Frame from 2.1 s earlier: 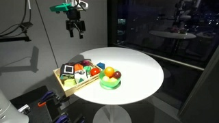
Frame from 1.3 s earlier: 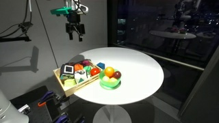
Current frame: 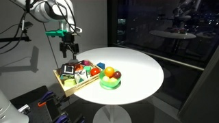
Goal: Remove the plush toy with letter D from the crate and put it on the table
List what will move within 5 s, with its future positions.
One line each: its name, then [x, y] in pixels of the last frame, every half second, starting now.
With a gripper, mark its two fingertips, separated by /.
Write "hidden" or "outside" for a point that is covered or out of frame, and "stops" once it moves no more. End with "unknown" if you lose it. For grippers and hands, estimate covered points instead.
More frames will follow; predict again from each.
black and white plush cube: [67, 72] [67, 72] [67, 72] [67, 73] [67, 73] [68, 73] [69, 68] [74, 59] [80, 53] [87, 51] [93, 51]
gripper: [74, 60]/[65, 58] [74, 62]/[66, 61] [74, 64]/[66, 64] [70, 68]/[64, 67] [69, 70]/[63, 69] [69, 71]/[66, 70] [69, 64]/[68, 64] [74, 56]/[73, 56] [80, 51]/[79, 50] [87, 48]/[86, 48] [94, 47]/[93, 47]

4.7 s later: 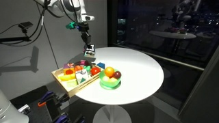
black and white plush cube: [89, 51] [95, 51] [94, 55] [93, 59] [94, 60] [94, 60] [94, 60] [95, 60] [95, 60] [95, 60] [95, 58]
gripper: [89, 48]/[89, 48] [95, 47]/[95, 47] [97, 49]/[96, 49] [96, 48]/[93, 49] [92, 50]/[89, 50] [92, 52]/[88, 53] [91, 57]/[87, 57] [93, 59]/[88, 59] [95, 61]/[90, 61] [96, 59]/[92, 59] [98, 57]/[93, 57]

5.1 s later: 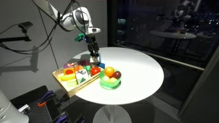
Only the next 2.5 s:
gripper: [98, 57]/[94, 57] [97, 55]/[93, 55] [91, 53]/[86, 53] [88, 48]/[82, 49] [86, 46]/[78, 46] [82, 41]/[72, 41]

